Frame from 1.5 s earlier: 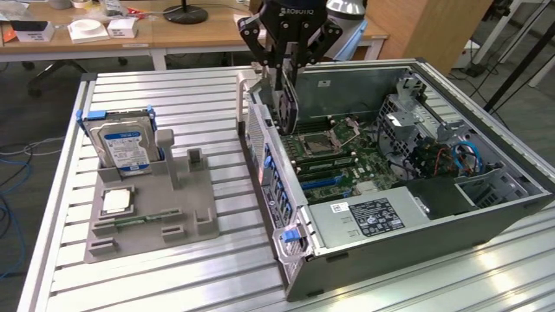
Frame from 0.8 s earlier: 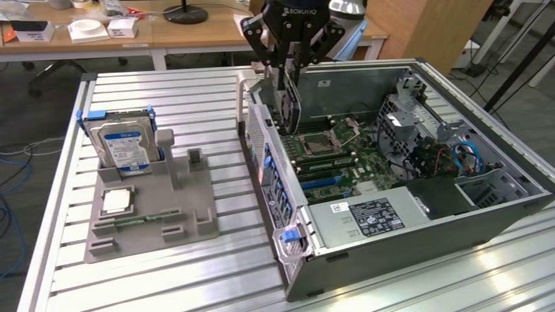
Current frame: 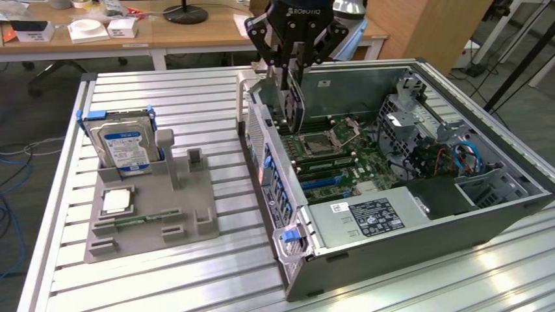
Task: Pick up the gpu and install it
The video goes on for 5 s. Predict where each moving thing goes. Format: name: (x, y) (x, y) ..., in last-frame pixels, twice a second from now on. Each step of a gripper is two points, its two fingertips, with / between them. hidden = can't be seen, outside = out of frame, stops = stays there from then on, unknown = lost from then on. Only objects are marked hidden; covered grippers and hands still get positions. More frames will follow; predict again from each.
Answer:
graphics card with black fan: (288, 96) (290, 96) (292, 96) (294, 95) (296, 95) (298, 95) (300, 95) (302, 94) (304, 94) (307, 94) (309, 94)
gripper: (293, 87)/(283, 87) (295, 87)/(285, 87) (297, 86)/(287, 87) (299, 86)/(289, 87) (301, 86)/(290, 87) (303, 86)/(292, 86) (305, 86)/(294, 86) (306, 86)/(296, 86) (308, 85)/(298, 86) stops

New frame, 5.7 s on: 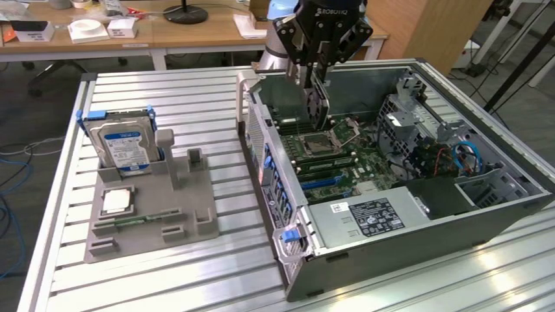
graphics card with black fan: (312, 94) (314, 93) (316, 93) (317, 93) (319, 92) (321, 92) (323, 92) (324, 92) (328, 91) stops
gripper: (315, 85)/(305, 85) (317, 85)/(307, 85) (319, 85)/(309, 85) (321, 84)/(311, 85) (322, 84)/(312, 85) (324, 84)/(314, 85) (326, 84)/(316, 84) (328, 84)/(318, 84) (330, 84)/(320, 84) stops

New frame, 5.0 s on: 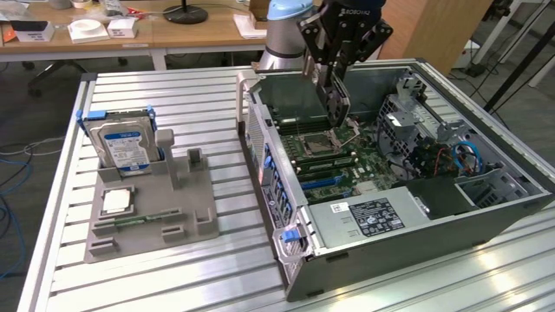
graphics card with black fan: (331, 91) (334, 90) (336, 90) (339, 89) (342, 89) (345, 89) (348, 88) (351, 88) (353, 87) stops
gripper: (334, 83)/(324, 84) (335, 83)/(325, 84) (338, 83)/(328, 83) (341, 83)/(332, 83) (345, 82)/(335, 83) (348, 82)/(339, 83) (351, 82)/(342, 82) (354, 82)/(345, 82) (357, 82)/(348, 82) (359, 81)/(350, 82) (361, 81)/(352, 82)

